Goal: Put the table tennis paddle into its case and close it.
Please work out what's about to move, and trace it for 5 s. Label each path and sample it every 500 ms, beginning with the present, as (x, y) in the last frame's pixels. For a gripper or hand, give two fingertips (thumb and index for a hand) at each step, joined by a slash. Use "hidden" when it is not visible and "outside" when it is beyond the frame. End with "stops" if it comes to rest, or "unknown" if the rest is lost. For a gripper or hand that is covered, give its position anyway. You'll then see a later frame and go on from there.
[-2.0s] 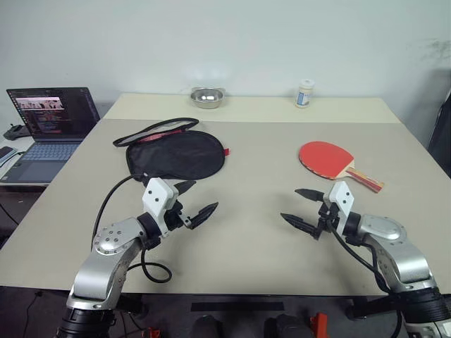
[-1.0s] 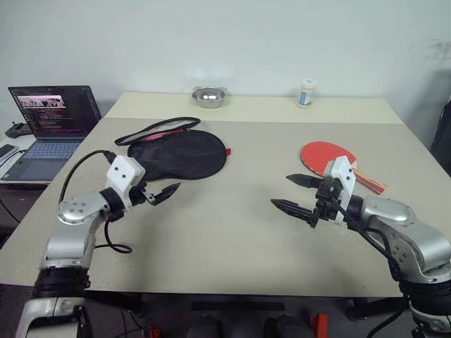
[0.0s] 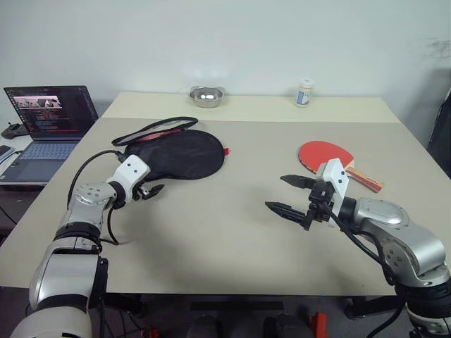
black and red paddle case: (173, 150) (171, 147) (184, 149) (197, 156) (210, 163) (218, 168) (215, 168) (210, 168) (221, 173) (232, 178) (236, 181)
red table tennis paddle: (333, 163) (333, 163) (334, 163) (333, 163) (331, 163) (329, 162) (327, 161) (322, 160) stops
blue plush zipper charm: hidden hidden hidden hidden hidden (183, 149) (180, 149) (176, 151) (182, 155) (189, 159) (190, 162)
left gripper: (144, 171)/(165, 184) (149, 172)/(154, 175) (175, 177)/(180, 181) (188, 171)/(195, 177) (200, 164)/(210, 174) (195, 153)/(206, 165) (171, 183)/(179, 200) (173, 177)/(181, 192) (183, 173)/(191, 193) (193, 169)/(202, 194) (200, 165)/(209, 192)
right gripper: (280, 177)/(264, 203) (287, 170)/(269, 192) (296, 170)/(278, 192) (295, 169)/(278, 189) (295, 168)/(277, 186) (283, 176)/(264, 189) (254, 177)/(246, 192) (242, 180)/(235, 190) (265, 179)/(260, 187) (288, 178)/(284, 183) (298, 178)/(294, 181)

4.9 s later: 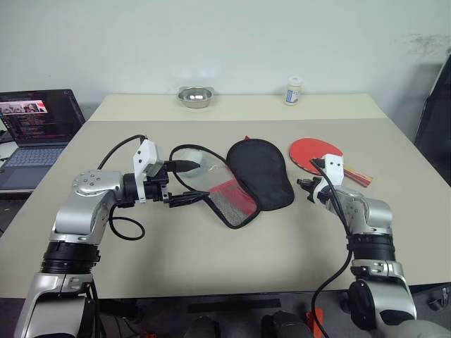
black and red paddle case: (237, 181) (235, 181) (233, 182) (230, 179) (233, 174) stops
left gripper: (201, 165)/(210, 193) (195, 163)/(205, 190) (189, 160)/(200, 187) (189, 157)/(199, 184) (191, 153)/(201, 180) (195, 152)/(206, 179) (213, 154)/(225, 181) (232, 160)/(245, 187) (224, 158)/(237, 184) (215, 155)/(229, 182) (211, 154)/(225, 181)
right gripper: (300, 179)/(297, 182) (287, 176)/(283, 179) (274, 174)/(270, 177) (270, 173)/(267, 176) (276, 169)/(273, 173) (281, 161)/(270, 174) (326, 160)/(307, 173) (344, 161)/(329, 177) (342, 162)/(332, 174) (339, 162)/(335, 170) (341, 163)/(338, 170)
human hand: outside outside outside outside outside outside outside outside outside (1, 210)/(8, 231) (3, 203)/(18, 227)

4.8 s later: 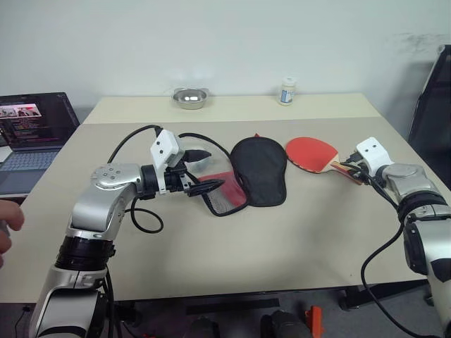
black and red paddle case: (234, 173) (232, 173) (230, 174) (226, 174) (221, 175) (221, 175) (227, 174) (232, 174) (226, 174) stops
red table tennis paddle: (319, 158) (316, 157) (314, 157) (309, 156) (304, 156) (308, 154) (323, 155) (333, 161) (324, 163) (321, 162) (296, 155)
blue plush zipper charm: (195, 159) (192, 159) (190, 160) (185, 160) (180, 161) (180, 161) (186, 160) (192, 159) (185, 160) stops
left gripper: (211, 154)/(225, 181) (211, 154)/(224, 181) (210, 153)/(223, 180) (209, 152)/(222, 180) (208, 150)/(221, 178) (204, 146)/(217, 174) (196, 144)/(210, 171) (194, 147)/(209, 173) (196, 148)/(211, 174) (193, 149)/(207, 176) (180, 154)/(194, 180)
right gripper: (340, 163)/(338, 168) (342, 162)/(337, 173) (343, 162)/(336, 177) (344, 161)/(332, 180) (338, 161)/(321, 181) (329, 162)/(320, 177) (339, 163)/(333, 177) (348, 172)/(340, 188) (335, 168)/(326, 186) (331, 173)/(323, 181) (308, 170)/(299, 175)
human hand: (2, 204)/(17, 228) (3, 201)/(20, 226) (4, 198)/(24, 224) (5, 196)/(26, 223) outside outside outside outside outside outside outside

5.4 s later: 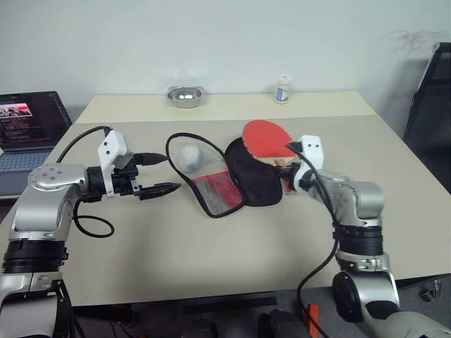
black and red paddle case: (228, 173) (225, 173) (225, 173) (225, 173) (226, 173) (227, 173) (227, 173) (236, 170) (256, 167) stops
red table tennis paddle: (271, 148) (254, 158) (254, 157) (252, 158) (251, 161) stops
left gripper: (168, 158)/(181, 184) (172, 154)/(185, 180) (172, 154)/(185, 180) (172, 154)/(185, 180) (171, 154)/(185, 180) (162, 161)/(174, 182) (162, 186)/(164, 190) (211, 170)/(213, 174) (244, 148)/(245, 151) (193, 162)/(194, 166) (184, 163)/(184, 167)
right gripper: (285, 166)/(276, 170) (267, 178)/(259, 182) (263, 176)/(254, 180) (262, 176)/(253, 180) (264, 170)/(252, 177) (273, 150)/(257, 168) (294, 161)/(281, 186) (301, 156)/(288, 182) (305, 155)/(290, 176) (287, 163)/(270, 177) (281, 166)/(269, 179)

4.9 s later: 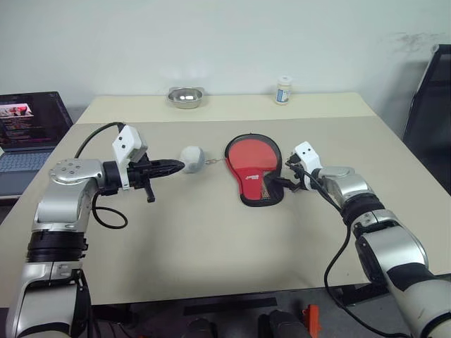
black and red paddle case: (255, 168) (249, 168) (246, 190) (243, 213) (245, 226) (247, 232) stops
red table tennis paddle: (254, 162) (248, 163) (245, 184) (242, 205) (243, 216) (245, 220) stops
blue plush zipper charm: (192, 159) (187, 161) (190, 166) (193, 171) (202, 175) (204, 178) (204, 178) (202, 178) (206, 177) (209, 174) (211, 168)
left gripper: (185, 163)/(185, 167) (183, 162)/(183, 165) (185, 192)/(185, 195) (187, 221)/(187, 225) (190, 219)/(190, 223) (188, 214)/(189, 218) (190, 208)/(191, 212) (182, 190)/(188, 204) (179, 164)/(195, 182) (201, 160)/(214, 175) (206, 159)/(214, 168)
right gripper: (285, 164)/(271, 179) (266, 176)/(261, 182) (263, 200)/(259, 205) (260, 223)/(256, 227) (266, 237)/(262, 242) (271, 243)/(266, 248) (285, 234)/(269, 254) (256, 188)/(241, 212) (238, 197)/(223, 216) (235, 198)/(220, 217) (240, 199)/(225, 218)

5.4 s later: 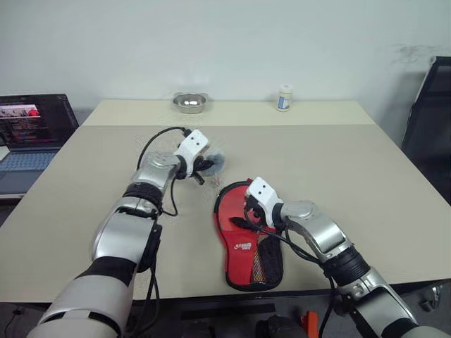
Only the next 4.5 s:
blue plush zipper charm: (213, 163) (254, 159) (300, 160) (293, 168) (291, 166) (291, 163) (288, 162) (286, 163) (297, 169) (308, 175)
left gripper: (210, 158)/(214, 163) (255, 156)/(259, 161) (304, 156)/(307, 163) (296, 153)/(306, 173) (260, 128)/(274, 149) (250, 172)/(260, 194) (254, 195)/(264, 218) (253, 194)/(262, 217) (254, 194)/(264, 217) (256, 194)/(266, 216)
right gripper: (244, 200)/(229, 219) (248, 202)/(233, 222) (252, 206)/(237, 224) (251, 206)/(235, 224) (263, 206)/(246, 225) (300, 177)/(283, 196) (321, 134)/(299, 150) (289, 154)/(279, 160) (302, 161)/(294, 166) (315, 167)/(309, 172)

